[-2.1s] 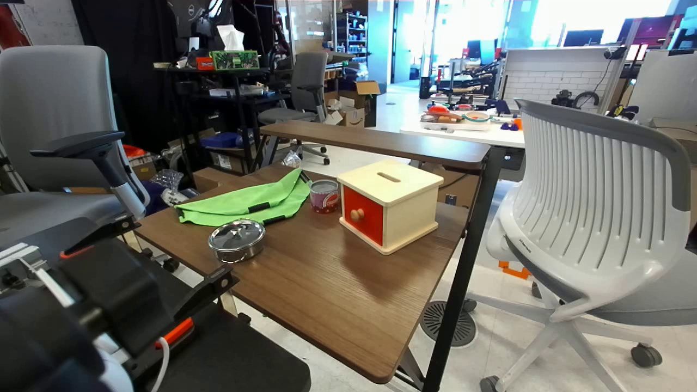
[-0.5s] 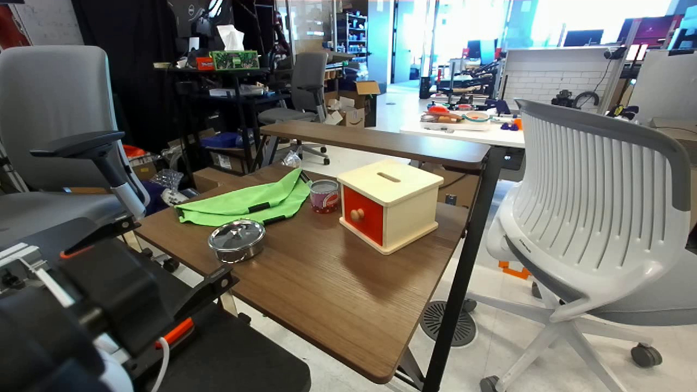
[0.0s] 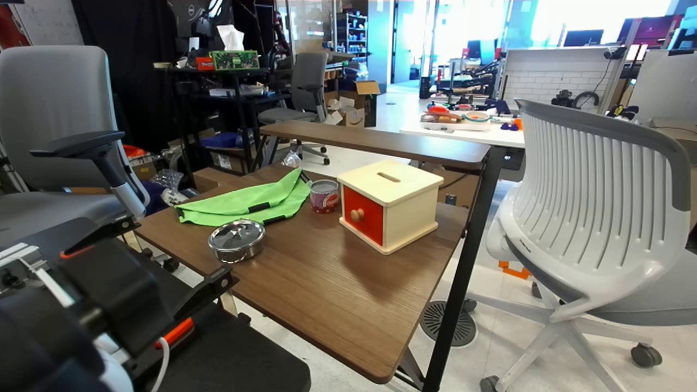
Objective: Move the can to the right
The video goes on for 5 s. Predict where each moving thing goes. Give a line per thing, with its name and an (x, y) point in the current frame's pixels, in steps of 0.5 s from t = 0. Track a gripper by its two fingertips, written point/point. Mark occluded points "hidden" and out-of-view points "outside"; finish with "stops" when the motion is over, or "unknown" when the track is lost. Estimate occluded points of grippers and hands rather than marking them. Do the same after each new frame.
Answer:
gripper: outside outside outside (190, 43)/(179, 34) (239, 94)/(235, 83) (267, 112)/(265, 100) (283, 141)/(281, 128) (299, 171)/(297, 157) (317, 183)/(316, 167) (317, 192)/(316, 176) (327, 196)/(326, 180)

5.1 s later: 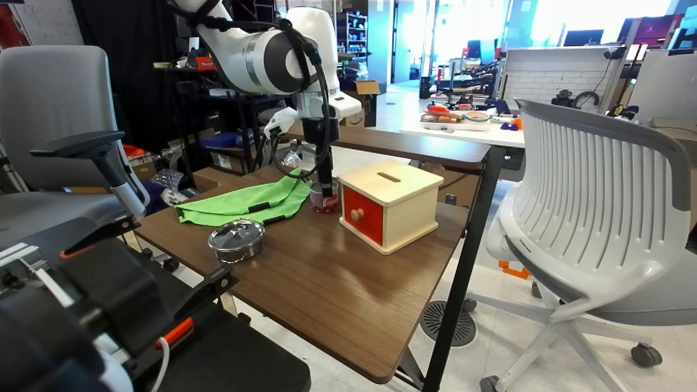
purple and red can: (325, 196) (325, 194) (325, 193) (307, 175) (302, 173) (326, 204) (346, 235) (361, 263) (378, 292) (388, 305) (389, 306)
gripper: (328, 197)/(328, 181) (328, 202)/(328, 188) (329, 199)/(328, 187) (312, 180)/(312, 169) (299, 174)/(303, 160) (333, 216)/(340, 192) (335, 262)/(345, 233) (357, 280)/(365, 251) (378, 312)/(385, 279) (392, 328)/(398, 289) (396, 318)/(402, 274)

